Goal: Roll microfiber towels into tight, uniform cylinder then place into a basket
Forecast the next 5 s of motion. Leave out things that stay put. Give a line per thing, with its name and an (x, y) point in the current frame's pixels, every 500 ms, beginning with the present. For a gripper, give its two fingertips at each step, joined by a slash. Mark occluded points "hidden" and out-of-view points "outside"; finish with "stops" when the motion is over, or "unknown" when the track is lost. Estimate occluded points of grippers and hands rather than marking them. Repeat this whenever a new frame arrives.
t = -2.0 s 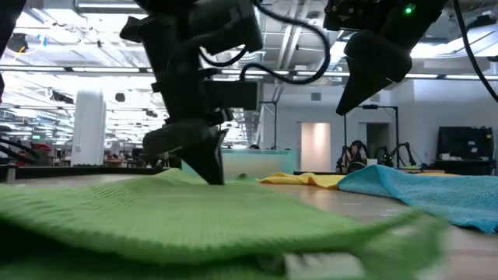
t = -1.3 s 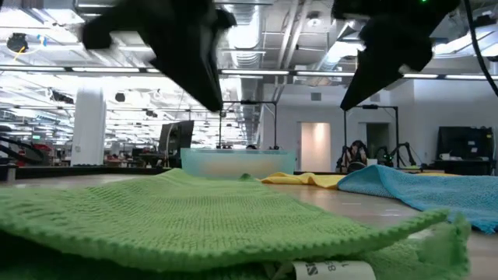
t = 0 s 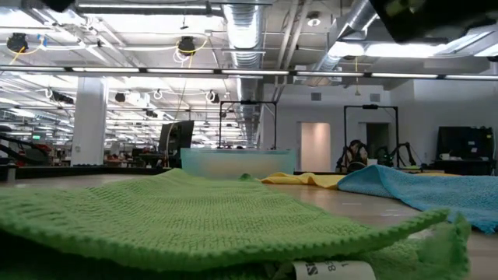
green microfiber towel: (214, 229) (214, 229) (214, 229) (214, 229) (214, 229) (217, 226) (221, 217) (241, 124) (237, 122) (237, 141) (233, 157)
robot's left gripper: outside outside outside outside outside outside outside outside outside (148, 40)/(148, 40) (188, 71)/(188, 71)
robot's right gripper: outside/(417, 4) outside outside/(368, 81) outside/(356, 205) (425, 273)/(333, 232) (379, 254)/(368, 249) (484, 270)/(465, 264) (448, 70)/(444, 70) outside (305, 74)/(305, 74) (302, 136)/(302, 135)

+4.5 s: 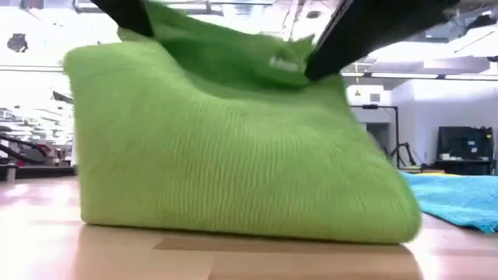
green microfiber towel: (237, 140) (233, 156) (230, 171) (230, 178) (231, 185) (231, 191) stops
robot's left gripper: (145, 34)/(145, 34) (185, 68)/(185, 68) (187, 110)/(187, 110) (191, 121)/(192, 122) (189, 119)/(192, 130) (163, 112)/(161, 127) (111, 84)/(80, 95) (134, 127)/(107, 154) (137, 177)/(118, 210) (144, 183)/(127, 216) (128, 213)/(125, 218)
robot's right gripper: (308, 69)/(308, 69) (302, 133)/(302, 133) (295, 142)/(295, 142) (294, 147)/(294, 147) (293, 149)/(292, 139) (335, 155)/(330, 134) (471, 137)/(441, 116) (393, 140)/(359, 114) (329, 171)/(300, 145) (327, 210)/(297, 179) (317, 218)/(303, 201)

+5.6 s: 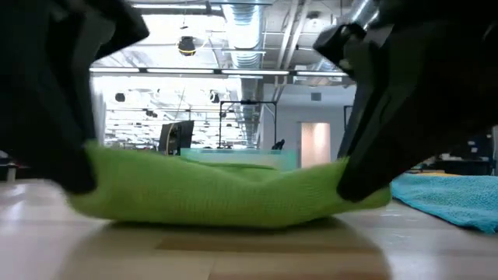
green microfiber towel: (226, 190) (237, 168) (227, 198) (232, 200) (241, 171) (230, 165) (218, 159) (208, 159) (198, 159) (190, 162) (183, 166)
robot's left gripper: (87, 184)/(86, 185) (78, 144)/(76, 145) (63, 161)/(18, 174) (172, 127)/(165, 141) (157, 199)/(153, 207) (136, 207)/(133, 211) (128, 176)/(126, 178) (125, 131)/(125, 132) (132, 173)/(131, 175) (133, 178)/(133, 179) (137, 159)/(137, 160)
robot's right gripper: (348, 188)/(346, 186) (373, 168)/(369, 166) (378, 168)/(376, 167) (394, 170)/(392, 169) (374, 128)/(373, 127) (310, 104)/(310, 104) (289, 114)/(289, 114) (279, 115)/(279, 114) (259, 110)/(260, 110) (218, 109)/(218, 109) (185, 110)/(185, 110)

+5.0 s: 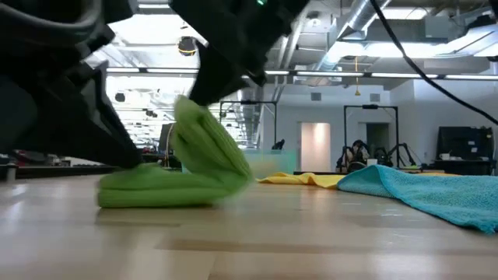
green microfiber towel: (183, 166) (170, 167) (157, 167) (144, 168) (143, 168) (139, 164) (137, 163) (140, 163) (143, 163) (158, 165) (170, 167)
robot's left gripper: (137, 159)/(137, 160) (75, 119)/(74, 120) (83, 157)/(83, 157) outside (76, 81)/(76, 81) (107, 166)/(107, 166) (113, 173)/(113, 173) (126, 157)/(126, 157) (151, 181)/(151, 181) (185, 164)/(185, 164) (156, 113)/(156, 113)
robot's right gripper: (185, 110)/(185, 110) (181, 115)/(182, 115) (177, 106)/(178, 107) (182, 110)/(182, 110) (182, 110)/(182, 110) (174, 105)/(175, 105) (176, 109)/(177, 110) (192, 117)/(192, 118) (175, 104)/(176, 104) (198, 117)/(199, 117) (227, 130)/(227, 131)

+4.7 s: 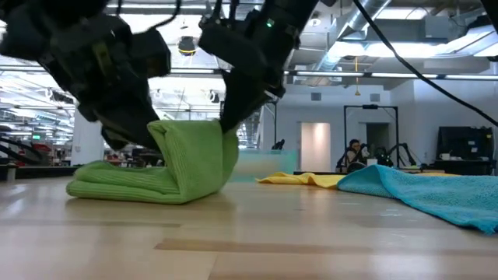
green microfiber towel: (167, 167) (173, 167) (171, 167) (171, 167) (171, 167) (173, 166) (177, 158) (181, 149) (190, 152) (201, 164) (208, 176)
robot's left gripper: (177, 148)/(177, 148) (152, 93)/(152, 93) (166, 74)/(163, 59) (166, 122)/(170, 99) (174, 151)/(180, 130) (181, 134)/(181, 132) (138, 82)/(138, 81) (113, 104)/(113, 104) (143, 122)/(144, 122) (154, 146)/(154, 146) (169, 172)/(169, 172)
robot's right gripper: (219, 128)/(220, 128) (226, 130)/(227, 130) (225, 130)/(226, 130) (221, 128)/(221, 128) (221, 128)/(221, 128) (224, 129)/(225, 129) (249, 87)/(250, 87) (225, 92)/(225, 92) (237, 117)/(238, 117) (246, 150)/(246, 150) (253, 177)/(254, 177)

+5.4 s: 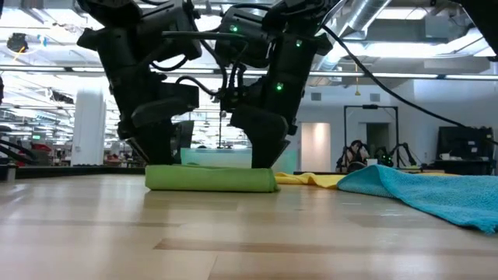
green microfiber towel: (211, 178) (213, 173) (215, 173) (218, 177) (225, 180) (226, 180) (228, 178) stops
robot's left gripper: (162, 178)/(165, 178) (140, 158)/(140, 160) (179, 134)/(178, 133) (192, 161)/(192, 159) (190, 188)/(189, 189) (190, 188)/(190, 188) (191, 187)/(193, 186) (191, 188)/(195, 184) (190, 188)/(194, 185) stops
robot's right gripper: (255, 180)/(255, 180) (257, 181)/(258, 181) (259, 182)/(259, 181) (262, 182)/(262, 182) (271, 180)/(271, 180) (274, 180)/(275, 178) (295, 126)/(293, 124) (269, 99)/(266, 101) (262, 176)/(257, 163) (268, 196)/(266, 183) (269, 169)/(265, 157)

